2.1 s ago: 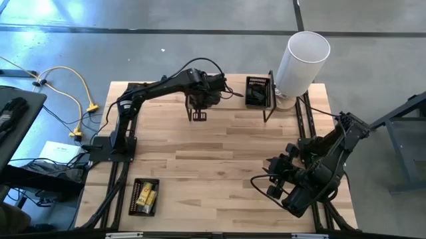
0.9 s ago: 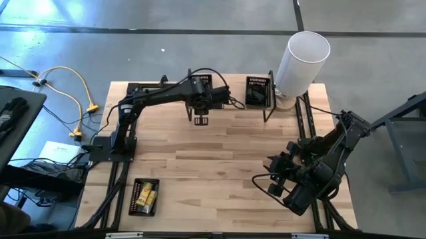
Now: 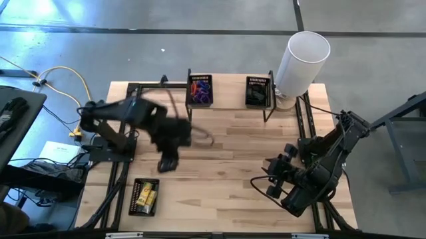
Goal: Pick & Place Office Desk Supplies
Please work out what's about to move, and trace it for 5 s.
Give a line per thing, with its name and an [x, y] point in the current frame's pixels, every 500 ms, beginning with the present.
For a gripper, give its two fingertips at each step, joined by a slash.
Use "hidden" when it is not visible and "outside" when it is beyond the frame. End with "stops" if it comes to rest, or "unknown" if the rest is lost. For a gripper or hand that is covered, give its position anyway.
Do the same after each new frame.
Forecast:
robot's left gripper: [179, 159]/[179, 164] [161, 197]/[161, 203] [147, 226]/[147, 232] [148, 224]/[148, 230] [153, 221]/[153, 226] [144, 226]/[142, 231] [148, 221]/[146, 226] [145, 204]/[144, 209] [149, 225]/[149, 231] [143, 230]/[144, 235] [140, 213]/[141, 219]
robot's right gripper: [263, 166]/[266, 159] [254, 174]/[256, 167] [240, 194]/[240, 186] [239, 200]/[239, 192] [239, 199]/[239, 191] [238, 198]/[238, 191] [236, 197]/[236, 189] [234, 192]/[234, 184] [233, 189]/[234, 181] stops

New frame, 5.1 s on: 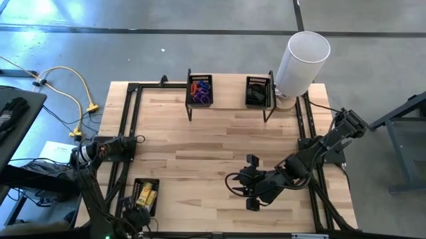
black basket with yellow packets: [144, 197] [144, 197] [144, 197] [144, 197] [144, 196] [157, 186] [169, 176] [184, 167] [198, 171] [203, 184] [204, 188]
robot's left gripper: [140, 214]/[142, 219] [142, 217]/[142, 222] [145, 214]/[145, 219] [147, 215]/[148, 220] [147, 212]/[147, 216] [148, 212]/[148, 212] [158, 197]/[158, 197] [170, 181]/[170, 181] [187, 175]/[187, 175] [187, 202]/[187, 202] [186, 202]/[186, 202]
robot's right gripper: [233, 188]/[233, 180] [232, 187]/[233, 180] [232, 187]/[233, 180] [232, 187]/[233, 180] [233, 188]/[233, 181] [234, 188]/[234, 180] [234, 187]/[235, 180] [237, 165]/[241, 161] [243, 179]/[246, 173] [249, 192]/[249, 185] [238, 175]/[234, 168]

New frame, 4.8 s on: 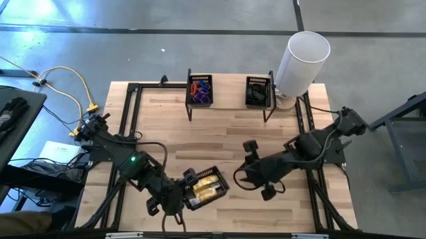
black basket with yellow packets: [205, 188] [203, 188] [202, 188] [200, 188] [200, 189] [199, 185] [201, 181] [204, 176] [208, 168] [221, 142] [234, 116]
robot's left gripper: [188, 201]/[188, 201] [182, 206]/[182, 206] [182, 201]/[182, 201] [183, 199]/[183, 199] [184, 198]/[184, 198] [185, 194]/[185, 194] [190, 189]/[188, 191] [189, 192]/[186, 195] [193, 181]/[190, 184] [186, 174]/[185, 178] [177, 136]/[176, 140]
robot's right gripper: [240, 181]/[237, 173] [229, 171]/[224, 168] [223, 176]/[218, 175] [222, 183]/[217, 183] [219, 186]/[215, 186] [217, 184]/[216, 184] [217, 182]/[217, 182] [221, 179]/[220, 179] [226, 176]/[226, 176] [231, 158]/[231, 157] [236, 134]/[236, 134]

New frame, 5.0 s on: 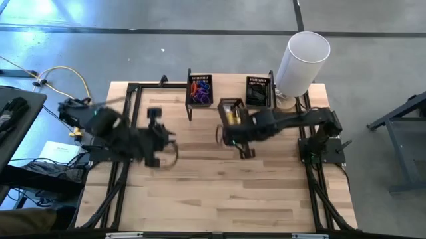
black basket with yellow packets: [234, 116] [232, 106] [231, 96] [230, 90] stops
robot's left gripper: [177, 136]/[176, 140] [173, 115]/[174, 119] [173, 110]/[174, 113] [173, 109]/[173, 113] [172, 110]/[172, 113] [171, 112]/[171, 116] [170, 113]/[170, 116] [167, 113]/[168, 117] [160, 111]/[160, 112] [145, 106]/[145, 106] [150, 112]/[150, 112]
robot's right gripper: [236, 134]/[236, 134] [234, 113]/[234, 113] [228, 105]/[228, 105] [228, 104]/[228, 104] [228, 106]/[228, 106] [227, 108]/[228, 104] [229, 105]/[229, 97] [234, 126]/[234, 118] [250, 136]/[250, 136] [286, 121]/[286, 121] [291, 126]/[291, 126]

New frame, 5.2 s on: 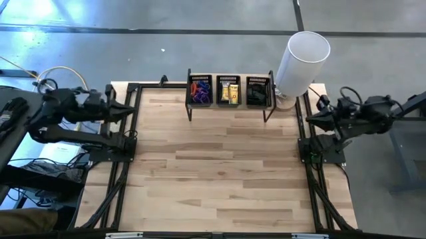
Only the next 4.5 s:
robot's left gripper: [143, 111]/[143, 111] [149, 119]/[149, 119] [160, 126]/[160, 126] [168, 136]/[168, 136] [170, 136]/[170, 136] [171, 131]/[171, 131] stops
robot's right gripper: [302, 121]/[302, 121] [296, 126]/[296, 125] [276, 134]/[276, 134] [270, 140]/[270, 140] [269, 138]/[269, 138] [266, 145]/[266, 144] [267, 155]/[267, 155] stops

